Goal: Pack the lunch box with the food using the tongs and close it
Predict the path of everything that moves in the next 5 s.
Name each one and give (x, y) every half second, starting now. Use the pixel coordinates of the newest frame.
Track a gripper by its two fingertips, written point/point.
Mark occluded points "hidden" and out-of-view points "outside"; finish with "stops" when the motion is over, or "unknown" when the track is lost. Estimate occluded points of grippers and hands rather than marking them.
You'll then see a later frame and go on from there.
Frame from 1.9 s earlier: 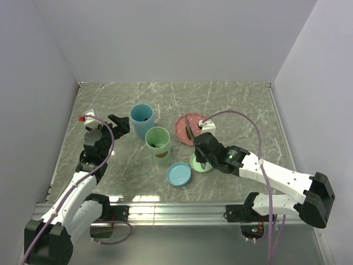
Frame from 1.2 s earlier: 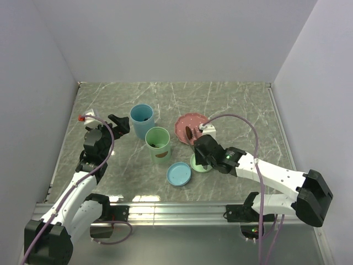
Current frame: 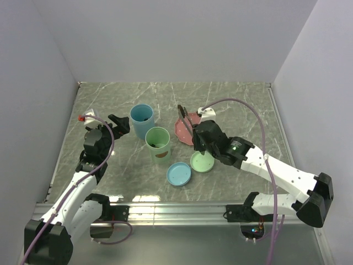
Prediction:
metal tongs: (192, 130) (172, 137) (169, 143) (171, 149) (174, 151) (176, 150) (191, 129) (220, 123) (228, 128) (230, 132) (230, 132)
brown food piece: (181, 111) (157, 119) (154, 125) (156, 131) (159, 137) (163, 144) stops
robot's right gripper: (193, 140)/(198, 139) (176, 149)/(180, 146) (180, 160)/(185, 157) (181, 163)/(185, 160) (180, 165)/(187, 161) (181, 162)/(188, 158) (189, 138)/(197, 136) (215, 128)/(223, 129) (221, 135)/(228, 137) (223, 137)/(231, 139) (221, 137)/(232, 140)

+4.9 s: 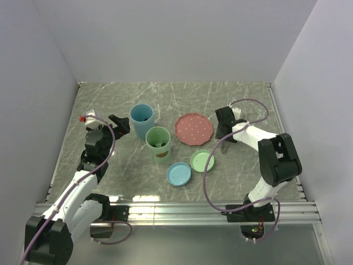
green lid: (202, 161) (202, 161) (202, 161) (202, 161) (202, 157) (197, 141) (187, 127) (180, 130) (179, 134) (181, 140) (181, 138)
robot's left gripper: (112, 125)/(127, 118) (111, 124)/(127, 118) (111, 124)/(127, 118) (111, 125)/(127, 118) (111, 124)/(126, 118) (111, 125)/(126, 120) (126, 126)/(139, 137) (150, 136)/(156, 155) (168, 136)/(173, 158) (171, 128)/(179, 148) (177, 135)/(180, 143)
robot's right gripper: (222, 137)/(232, 140) (222, 136)/(233, 139) (211, 146)/(220, 147) (210, 155)/(218, 156) (215, 158)/(215, 158) (220, 139)/(220, 139) (191, 124)/(191, 124) (180, 123)/(180, 123) (177, 128)/(177, 128) (179, 134)/(179, 134) (179, 132)/(179, 132)

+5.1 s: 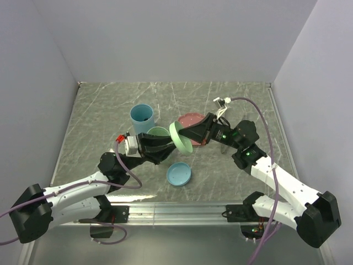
green lid: (181, 137) (179, 136) (165, 114) (163, 124) (164, 129) (160, 133) (159, 134) (159, 134) (159, 134) (155, 135) (153, 135)
robot's left gripper: (177, 136)/(179, 142) (175, 136)/(175, 136) (160, 114)/(160, 114) (159, 126)/(159, 126) (160, 133)/(160, 133) (154, 134)/(154, 134) (154, 139)/(154, 139) (154, 138)/(154, 138) (154, 138)/(154, 138) (152, 132)/(157, 133) (151, 128)/(157, 129)
robot's right gripper: (179, 131)/(179, 131) (178, 130)/(179, 130) (188, 125)/(193, 124) (208, 127)/(215, 126) (209, 130)/(218, 129) (193, 128)/(201, 126) (177, 130)/(184, 126) (168, 132)/(174, 128) (164, 129)/(171, 126) stops

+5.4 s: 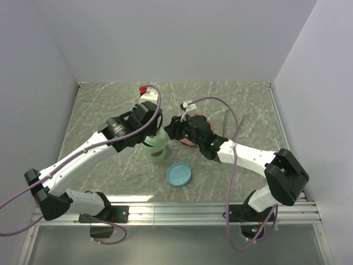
green lid: (153, 135) (153, 135) (153, 135) (153, 135) (154, 135) (153, 134) (153, 135) (152, 138) (151, 141) (151, 143) (151, 144)
green cylindrical container: (155, 146) (155, 146) (155, 146) (155, 146) (155, 146) (155, 146) (155, 146) (154, 148) (153, 151) (153, 153) (153, 155)
robot's left gripper: (145, 123)/(153, 124) (134, 131)/(143, 131) (130, 131)/(139, 130) (130, 129)/(139, 128) (131, 128)/(140, 127) (133, 132)/(142, 131) (133, 133)/(141, 132) (133, 134)/(141, 132) (132, 136)/(140, 135) stops
robot's right gripper: (165, 128)/(172, 125) (168, 127)/(175, 124) (160, 134)/(166, 131) (150, 133)/(156, 130) (151, 131)/(156, 129) (152, 130)/(153, 129) (153, 131)/(153, 131) (149, 136)/(149, 136) (149, 140)/(149, 140) (148, 143)/(149, 143) (148, 145)/(148, 145)

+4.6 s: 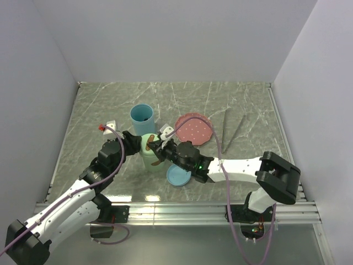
green lid: (151, 144) (151, 145) (149, 145) (149, 145) (147, 144) (148, 144) (150, 145) (152, 145) (156, 144) (164, 143) (166, 142)
green cylindrical container: (153, 154) (153, 155) (151, 155) (151, 155) (149, 154) (149, 154) (151, 155) (153, 155) (157, 153) (164, 152) (166, 152)
robot's left gripper: (132, 138)/(140, 136) (133, 137)/(141, 136) (134, 137)/(142, 136) (135, 136)/(143, 135) (135, 137)/(143, 135) (135, 136)/(143, 135) (136, 137)/(143, 135) (139, 138)/(146, 136) (146, 135)/(152, 134) (154, 134)/(159, 133) (159, 131)/(165, 131)
robot's right gripper: (148, 144)/(148, 144) (149, 145)/(149, 145) (148, 147)/(148, 147) (148, 147)/(148, 147) (145, 146)/(146, 146) (147, 146)/(147, 146) (148, 147)/(154, 144) (159, 149)/(166, 147) (173, 146)/(180, 144) (182, 161)/(189, 160) (186, 168)/(192, 168)

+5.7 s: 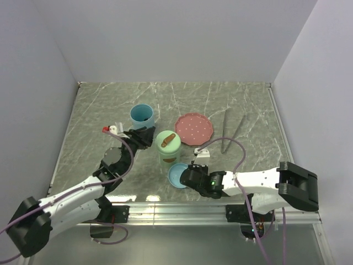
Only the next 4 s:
blue lid: (180, 176) (183, 159) (178, 150) (173, 154) (167, 149) (163, 147) stops
robot's left gripper: (146, 127)/(154, 126) (135, 133)/(142, 136) (156, 144)/(160, 154) (157, 147)/(158, 158) (155, 145)/(158, 158) (157, 140)/(165, 153) stops
robot's right gripper: (192, 172)/(192, 172) (202, 151)/(202, 151) (182, 139)/(182, 139) (173, 143)/(173, 143) (169, 139)/(169, 139) (164, 138)/(164, 138) stops

